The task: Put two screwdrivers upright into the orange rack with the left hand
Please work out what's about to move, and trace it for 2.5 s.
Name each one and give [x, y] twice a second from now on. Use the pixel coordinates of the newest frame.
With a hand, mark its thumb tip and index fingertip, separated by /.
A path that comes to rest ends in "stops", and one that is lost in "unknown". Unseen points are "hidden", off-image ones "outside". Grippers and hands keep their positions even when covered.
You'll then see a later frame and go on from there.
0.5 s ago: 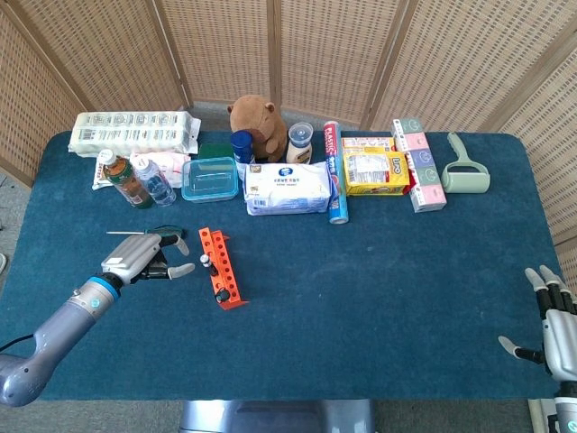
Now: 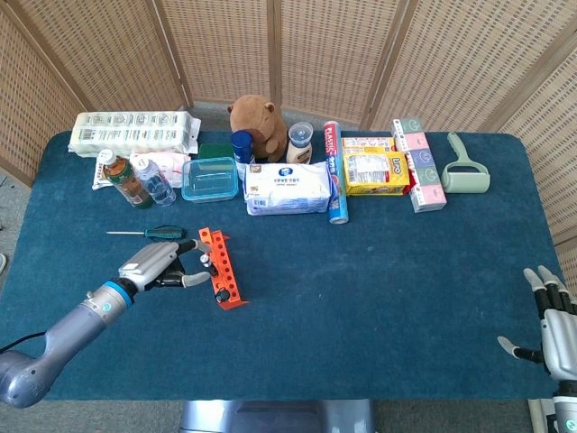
left robot hand: [209, 275]/[210, 250] [219, 284]/[222, 259] [213, 280]/[214, 249] [178, 266]/[173, 210] [70, 291]/[74, 223] [60, 313]/[53, 248]

